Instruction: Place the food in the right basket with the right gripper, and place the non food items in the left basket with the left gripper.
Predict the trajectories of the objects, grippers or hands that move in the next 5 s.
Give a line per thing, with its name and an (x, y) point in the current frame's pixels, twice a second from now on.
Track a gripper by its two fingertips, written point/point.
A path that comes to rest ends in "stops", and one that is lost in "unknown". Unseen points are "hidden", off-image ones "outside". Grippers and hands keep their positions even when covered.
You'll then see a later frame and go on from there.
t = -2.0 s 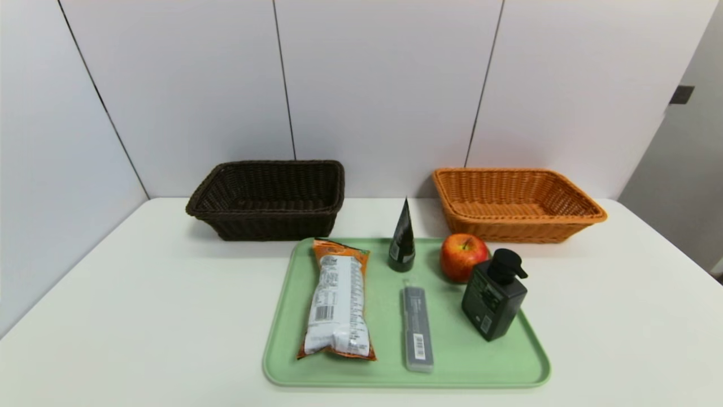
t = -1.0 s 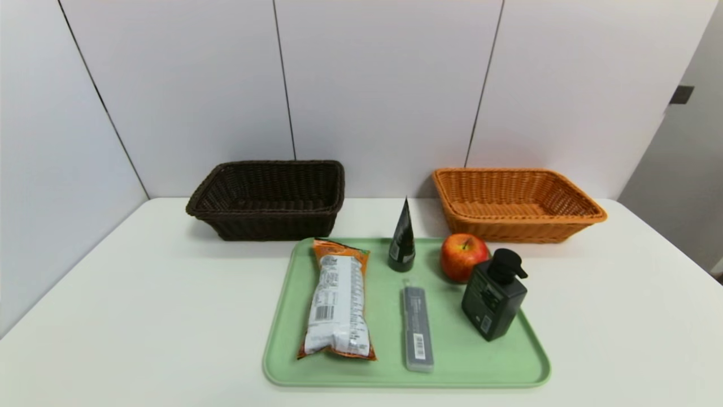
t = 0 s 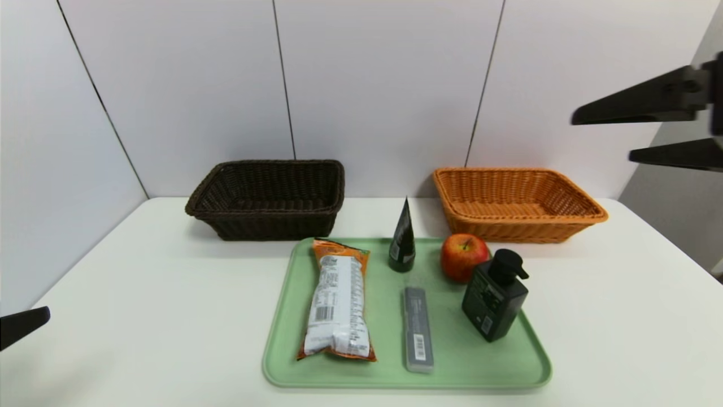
orange and white snack bag: (338, 301) (338, 301) (338, 301) (338, 301) (338, 301) (339, 302) (338, 302) (335, 299) (327, 263) (437, 98) (476, 117)
robot's left gripper: outside/(45, 309) outside/(63, 303) outside/(66, 307) outside/(64, 308) outside/(64, 313) outside/(63, 331) outside/(61, 335) outside/(58, 349) stops
robot's right gripper: (578, 123)/(632, 157) (388, 160)/(460, 186) (314, 238)/(390, 242) (309, 284)/(376, 280) (312, 301)/(374, 294) (304, 300)/(363, 294) (321, 302)/(349, 299) (322, 300)/(339, 298) (308, 239)/(329, 240) (430, 91)/(442, 102) (488, 108)/(494, 121)

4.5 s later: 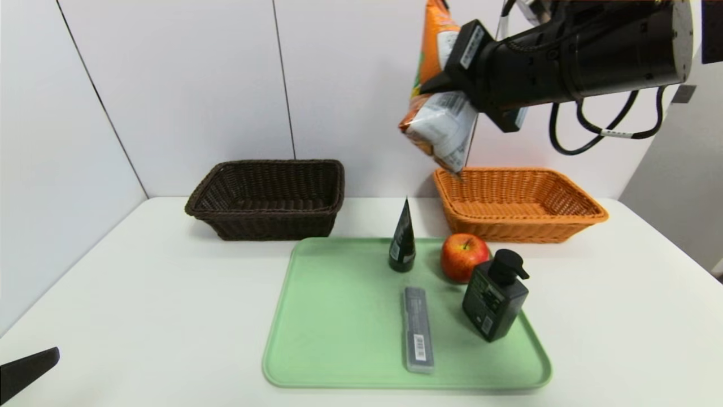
orange and white snack bag: (444, 87) (478, 119) (509, 150) (510, 173) (510, 191) stops
robot's left gripper: outside/(54, 349) outside/(57, 351) outside/(65, 354) outside/(71, 358) outside/(72, 359) outside/(70, 365) outside/(63, 365) outside/(60, 367) outside/(57, 376) outside/(55, 377) outside/(59, 381)
robot's right gripper: (439, 89)/(451, 100) (489, 111)/(495, 124) (510, 145)/(515, 157) (514, 171)/(517, 181) (508, 168)/(518, 193) (511, 147)/(525, 184) (525, 102)/(552, 149) (554, 185)/(610, 214) (621, 344)/(670, 321) outside/(659, 383) (584, 402)/(622, 347)

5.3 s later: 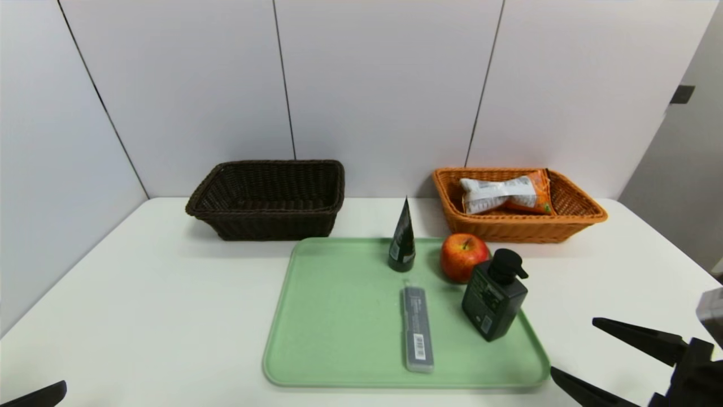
black pump bottle: (495, 295) (495, 295) (495, 295) (495, 295) (495, 295) (495, 295) (495, 295) (492, 297) (493, 275) (495, 250) (454, 164)
robot's left gripper: outside/(61, 382) outside/(64, 386) outside/(66, 386) outside/(67, 387) outside/(69, 385) outside/(71, 389) outside/(72, 390) (0, 392)/(75, 395) stops
robot's right gripper: (548, 368)/(588, 322) (508, 343)/(549, 304) (494, 334)/(537, 299) (479, 321)/(522, 289) (468, 311)/(511, 282) (464, 304)/(507, 278) (470, 301)/(500, 283) (473, 301)/(488, 292) (469, 308)/(484, 297) (472, 258)/(488, 249) (439, 153)/(456, 150)

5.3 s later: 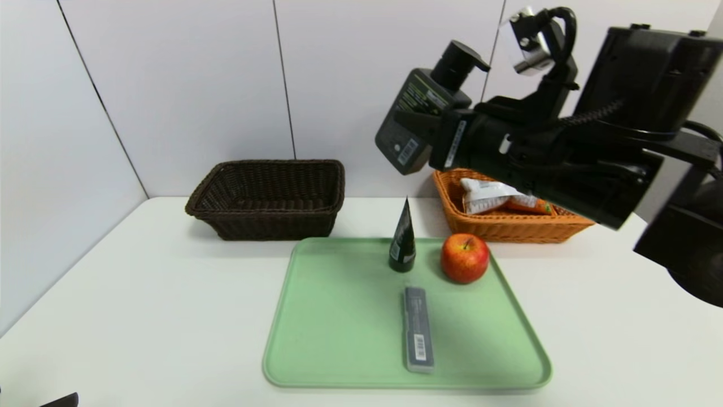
black pump bottle: (426, 110) (377, 113) (333, 119) (322, 142) (323, 160) (311, 174) (289, 189) (276, 197) stops
black cosmetic tube: (402, 240) (402, 240) (402, 240) (402, 240) (393, 236) (385, 231) stops
robot's left gripper: outside/(73, 395) outside/(74, 398) (0, 398)/(76, 400) outside/(75, 400) (1, 397)/(76, 403) (1, 397)/(77, 402) (3, 398)/(78, 404) outside/(73, 386) (8, 299)/(78, 298) (93, 210)/(158, 203) (260, 213)/(332, 215)
robot's right gripper: (395, 110)/(414, 109) (340, 103)/(358, 102) (316, 122)/(332, 121) (310, 142)/(325, 141) (310, 160)/(324, 158) (307, 165)/(325, 162) (297, 158)/(331, 153) (298, 78)/(348, 83) (362, 17)/(423, 49) (503, 117)/(565, 134) (630, 218)/(705, 232)

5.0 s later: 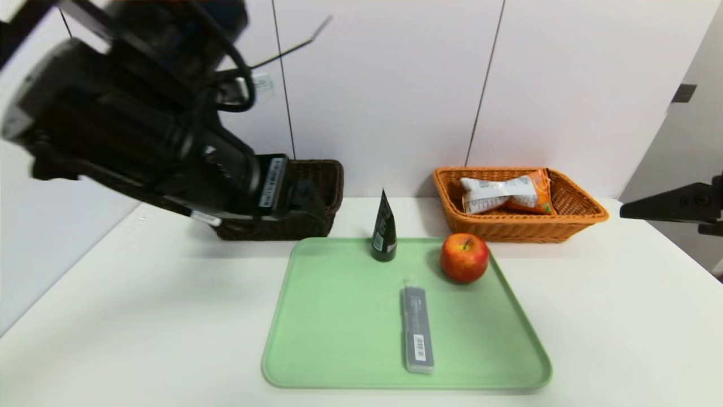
robot's left gripper: (260, 213)/(332, 215) (329, 240)/(394, 243) (357, 256)/(419, 262) (371, 246)/(432, 251) (374, 244)/(432, 248) (377, 240)/(434, 241) (373, 238)/(426, 239) (372, 238)/(424, 240) (367, 235)/(418, 236) (365, 231)/(415, 232) (363, 228)/(411, 229)
robot's right gripper: (630, 218)/(705, 232) (639, 224)/(713, 244) (646, 233)/(721, 254) (647, 238)/(722, 258) (645, 243)/(718, 263) (641, 242)/(711, 261) (633, 239)/(702, 258) (629, 247)/(695, 264) (622, 240)/(686, 255) (616, 245)/(679, 257) (614, 248)/(677, 259)

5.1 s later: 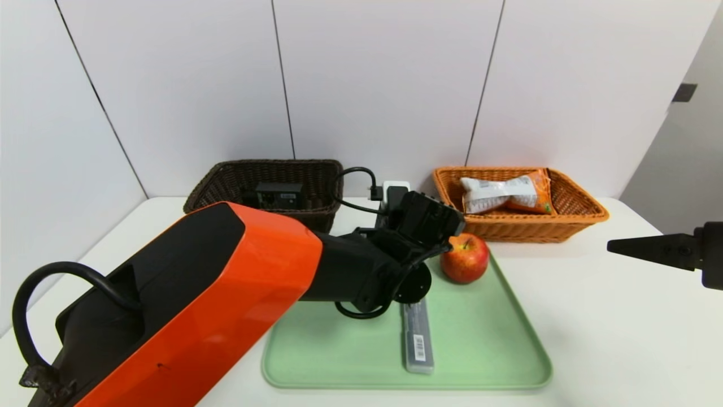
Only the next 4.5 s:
black cosmetic tube: (384, 230) (384, 230) (384, 230) hidden hidden (296, 120) (240, 129) (227, 153) (229, 175) (231, 185)
robot's left gripper: (362, 228)/(410, 230) (373, 229)/(396, 230) (378, 227)/(391, 227) (394, 215)/(409, 216) (380, 160)/(396, 159) (272, 102)/(287, 99) (227, 123)/(240, 120) (222, 150)/(234, 148) (220, 174)/(232, 171) (223, 181)/(234, 179)
robot's right gripper: (613, 250)/(677, 260) (614, 262)/(677, 271) (619, 267)/(682, 274) (625, 270)/(688, 278) stops

